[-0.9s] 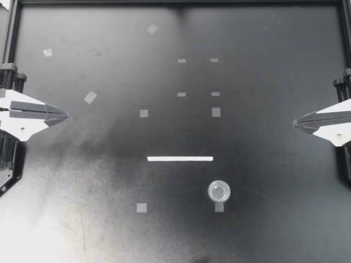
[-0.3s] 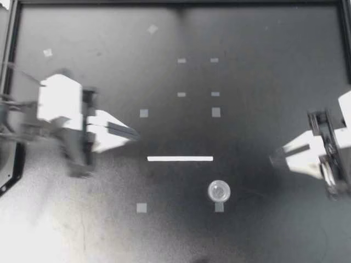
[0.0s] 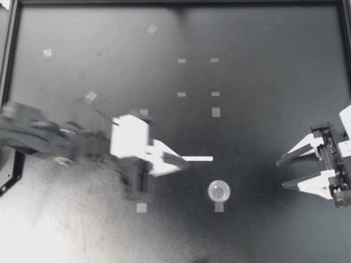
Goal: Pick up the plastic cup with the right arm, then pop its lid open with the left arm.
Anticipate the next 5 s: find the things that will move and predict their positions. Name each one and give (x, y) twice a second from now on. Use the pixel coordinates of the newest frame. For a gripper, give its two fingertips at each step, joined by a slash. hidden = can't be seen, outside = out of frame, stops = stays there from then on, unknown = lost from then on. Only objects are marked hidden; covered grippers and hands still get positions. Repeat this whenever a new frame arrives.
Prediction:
clear plastic cup: (219, 191) (219, 191) (219, 191) (219, 191) (219, 191) (218, 192) (218, 192) (215, 188) (210, 180) (205, 172) (201, 165)
clear plastic lid: (219, 191) (219, 191) (219, 191) (219, 191) (218, 191) (216, 190) (213, 190) (211, 187) (208, 179) (204, 172) (201, 165)
robot's left gripper: (180, 160)/(180, 160) (194, 173)/(194, 173) (197, 180)/(197, 180) (207, 183)/(207, 183) (208, 184)/(208, 184) (209, 185)/(209, 185) (208, 185)/(208, 185) (202, 183)/(202, 183) (180, 163)/(181, 168) (183, 164)/(184, 161) (184, 165)/(185, 163)
robot's right gripper: (289, 187)/(281, 156) (254, 195)/(252, 166) (240, 198)/(239, 170) (234, 206)/(233, 178) (229, 206)/(229, 178) (227, 206)/(227, 178) (222, 204)/(223, 176) (221, 197)/(222, 184) (226, 179)/(224, 162) (213, 179)/(212, 162) (204, 173)/(204, 157)

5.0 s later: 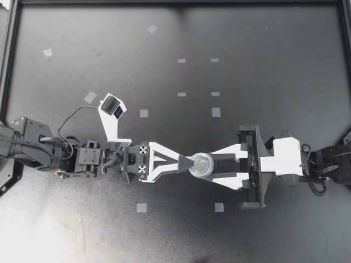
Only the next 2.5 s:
clear plastic cup: (201, 165) (206, 172) (222, 163) (224, 160) stops
clear plastic lid: (201, 165) (200, 146) (185, 135) stops
robot's left gripper: (184, 165)/(185, 163) (184, 162)/(184, 161) (180, 136)/(181, 173) (165, 136)/(163, 178) stops
robot's right gripper: (204, 173)/(204, 157) (210, 180)/(209, 166) (223, 175)/(222, 158) stops

